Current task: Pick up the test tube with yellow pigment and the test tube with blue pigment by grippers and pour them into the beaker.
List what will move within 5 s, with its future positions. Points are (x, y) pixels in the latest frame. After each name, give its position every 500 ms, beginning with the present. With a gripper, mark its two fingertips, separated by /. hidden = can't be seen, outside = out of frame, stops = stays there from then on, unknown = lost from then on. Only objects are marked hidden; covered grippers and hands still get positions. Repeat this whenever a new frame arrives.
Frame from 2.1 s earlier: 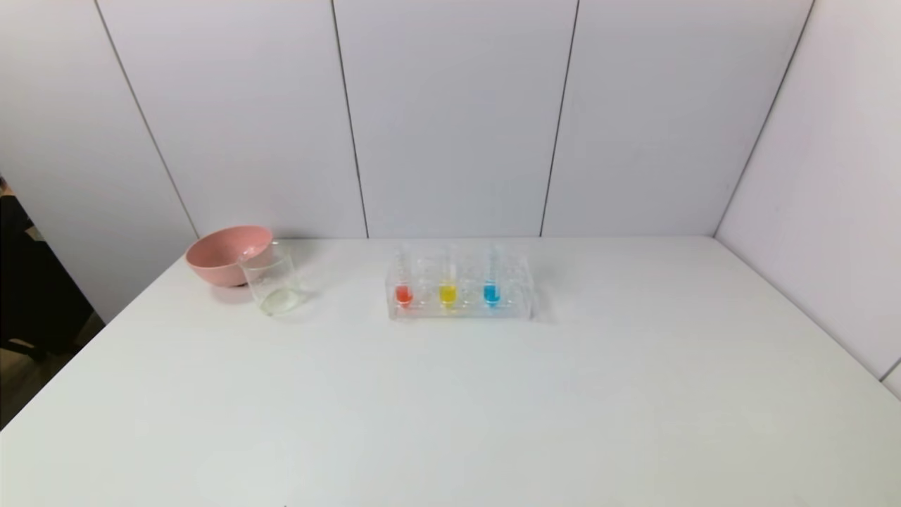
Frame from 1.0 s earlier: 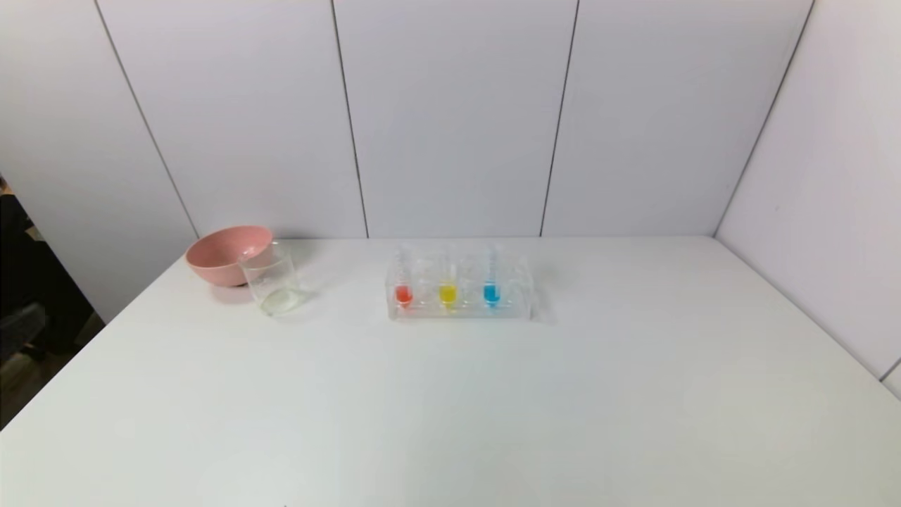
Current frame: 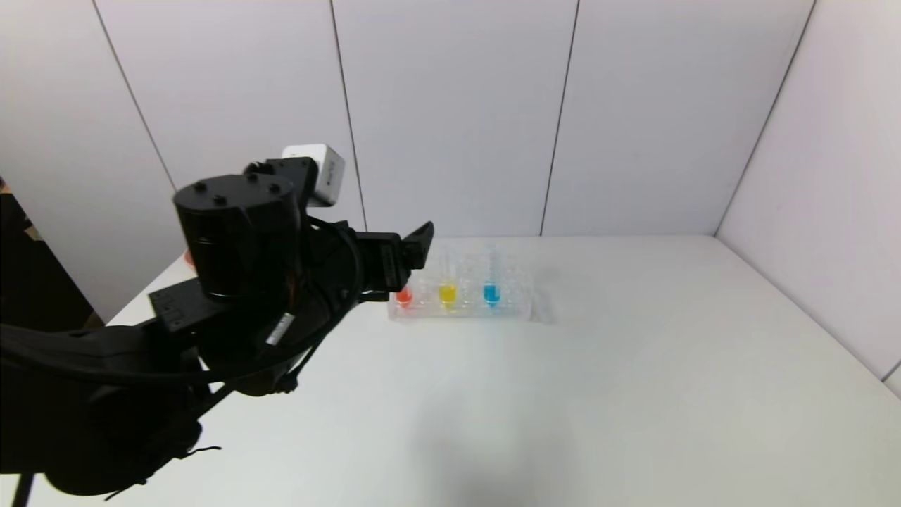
robot's left gripper: (341, 224)/(418, 224) (401, 259)/(467, 263) (409, 268)/(468, 271) (411, 269)/(468, 271) (411, 266)/(466, 267) (410, 263)/(464, 262) (407, 257)/(457, 256) (408, 259)/(443, 258) (420, 260)/(434, 259) (419, 257)/(433, 256) (414, 239)/(429, 238)

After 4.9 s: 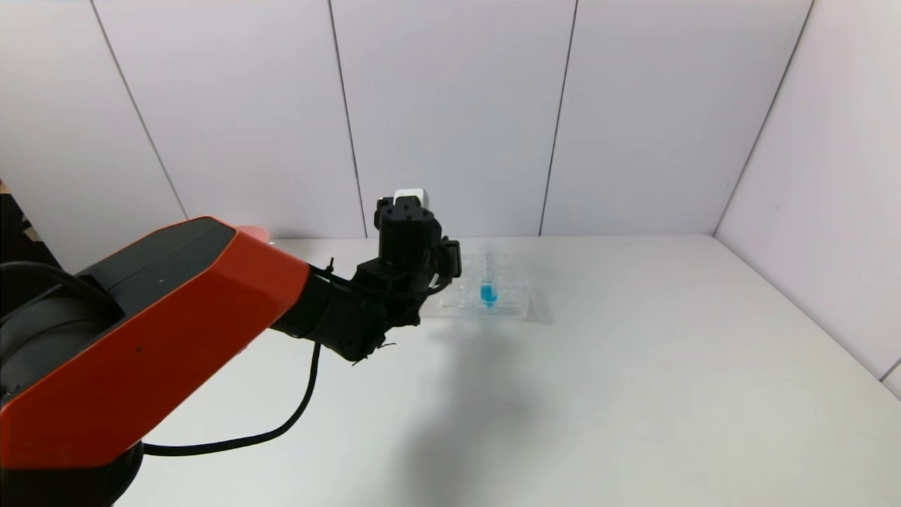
test tube with yellow pigment: hidden (438, 237) (435, 219) (416, 191) (319, 162) (203, 171) (164, 194) (151, 202) (148, 210) (152, 216) (158, 221)
robot's left gripper: (415, 243)/(429, 242) (421, 224)/(437, 224) (424, 207)/(441, 206) (409, 174)/(428, 174) (320, 146)/(341, 145) (197, 157)/(219, 154) (154, 181)/(175, 177) (144, 191)/(164, 187) (144, 198)/(163, 197) (157, 198)/(175, 199) (174, 212)/(188, 218)

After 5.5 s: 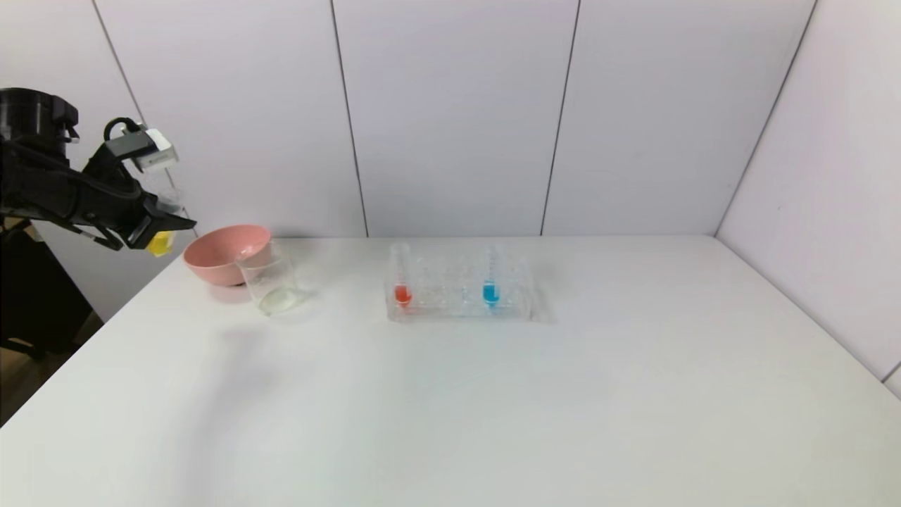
test tube with yellow pigment: (165, 227) (176, 222) (189, 224) (192, 224) (196, 226) (199, 227) (203, 228) (203, 229) (201, 232) (204, 233) (208, 232)
robot's left gripper: (180, 212)/(190, 222) (192, 210)/(197, 223) (202, 219)/(205, 233) (206, 219)/(207, 234) (208, 220)/(209, 235) (211, 220)/(211, 236) (212, 227)/(211, 242) (211, 229)/(210, 244) (210, 233)/(209, 248) stops

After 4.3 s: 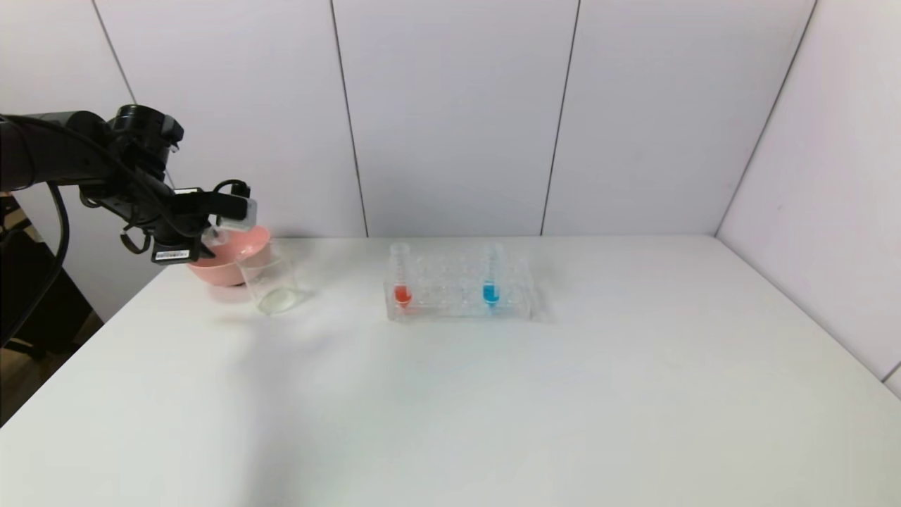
test tube with yellow pigment: (203, 234) (207, 232) (211, 231) (210, 229) (216, 227) (221, 225) stops

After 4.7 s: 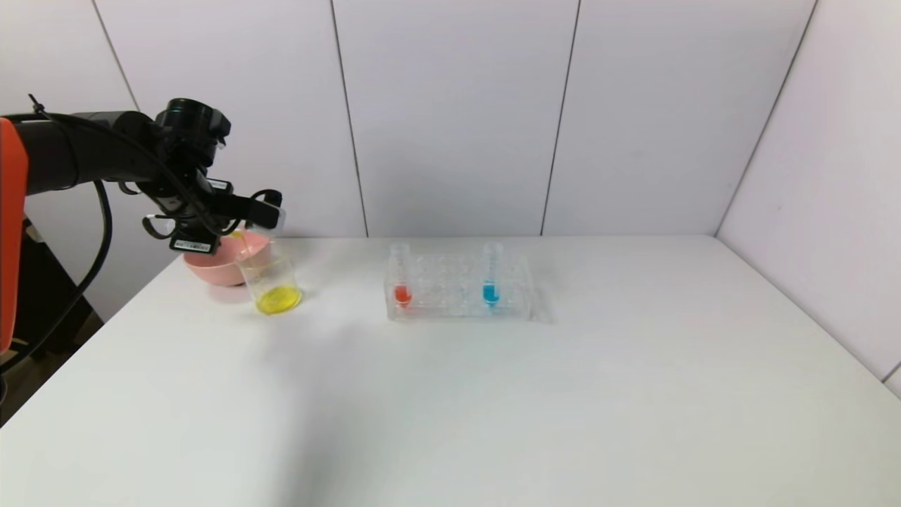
test tube with yellow pigment: (228, 225) (227, 227) (225, 228) (225, 229) (224, 230) (215, 224) (189, 204) (178, 202) (177, 202) (201, 212) (214, 233)
robot's left gripper: (221, 224)/(218, 240) (220, 230)/(216, 245) (220, 232)/(216, 247) (220, 233)/(216, 248) (219, 236)/(214, 251) (219, 237)/(214, 252) (193, 205)/(197, 221) (157, 154)/(174, 159) (178, 196)/(193, 196) (200, 198)/(215, 198) (214, 219)/(227, 219)

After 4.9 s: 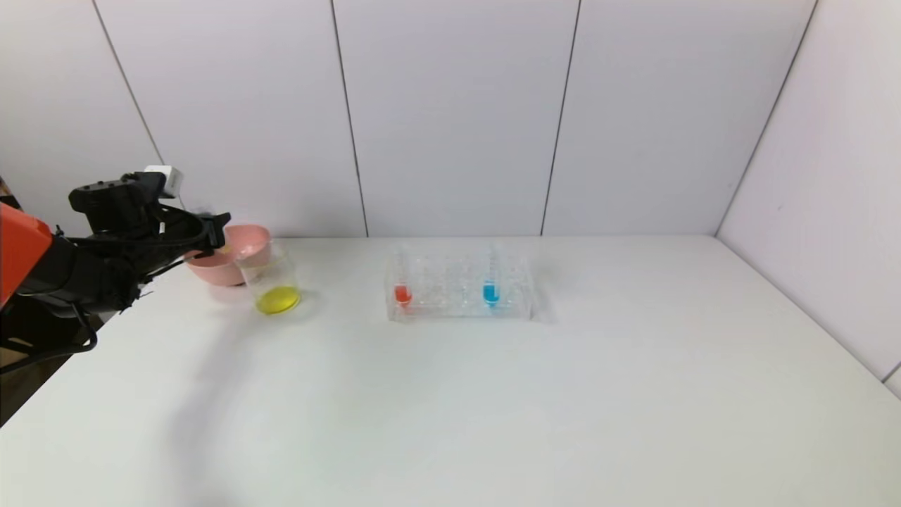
test tube with yellow pigment: (213, 231) (220, 245) (228, 259) (228, 259) (228, 259) (228, 259) (228, 259) hidden hidden hidden hidden
robot's left gripper: (212, 217)/(226, 217) (211, 229)/(236, 228) (198, 228)/(247, 227) (170, 190)/(225, 189) (59, 151)/(137, 143) (57, 178)/(134, 159) (203, 196)/(268, 187) (325, 213)/(397, 211) (415, 227)/(479, 230) (453, 246)/(511, 252) (460, 244)/(515, 253)

